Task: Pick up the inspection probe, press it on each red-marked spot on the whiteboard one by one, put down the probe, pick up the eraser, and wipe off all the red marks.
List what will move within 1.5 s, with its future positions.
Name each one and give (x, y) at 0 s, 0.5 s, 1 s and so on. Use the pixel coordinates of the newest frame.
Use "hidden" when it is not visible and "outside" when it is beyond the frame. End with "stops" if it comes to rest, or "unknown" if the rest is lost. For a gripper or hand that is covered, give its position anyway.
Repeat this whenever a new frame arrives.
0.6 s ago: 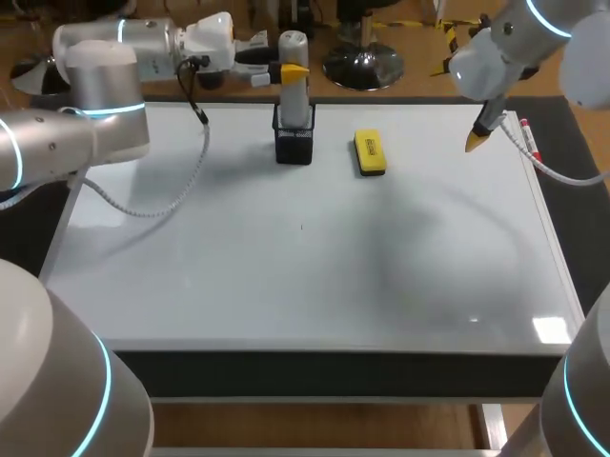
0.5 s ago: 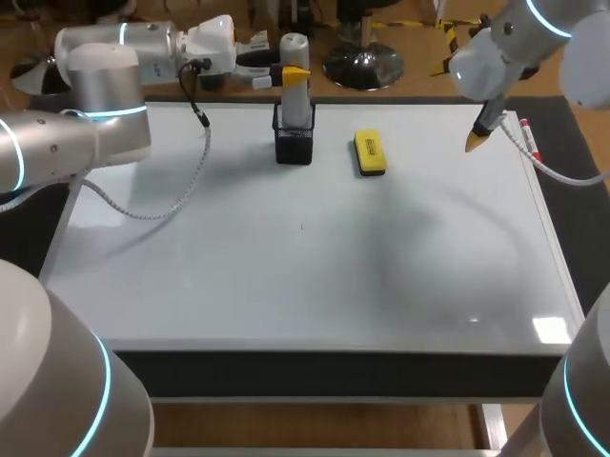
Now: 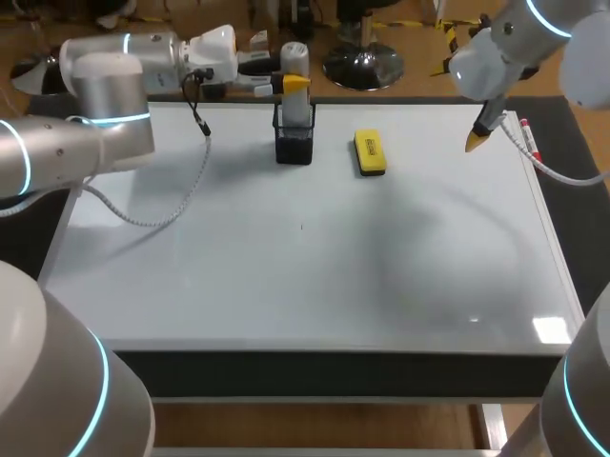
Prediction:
gray cylindrical inspection probe: (295, 93) (295, 101) (295, 106) (295, 109)
robot's left gripper: (301, 68) (301, 75) (301, 82) (302, 84)

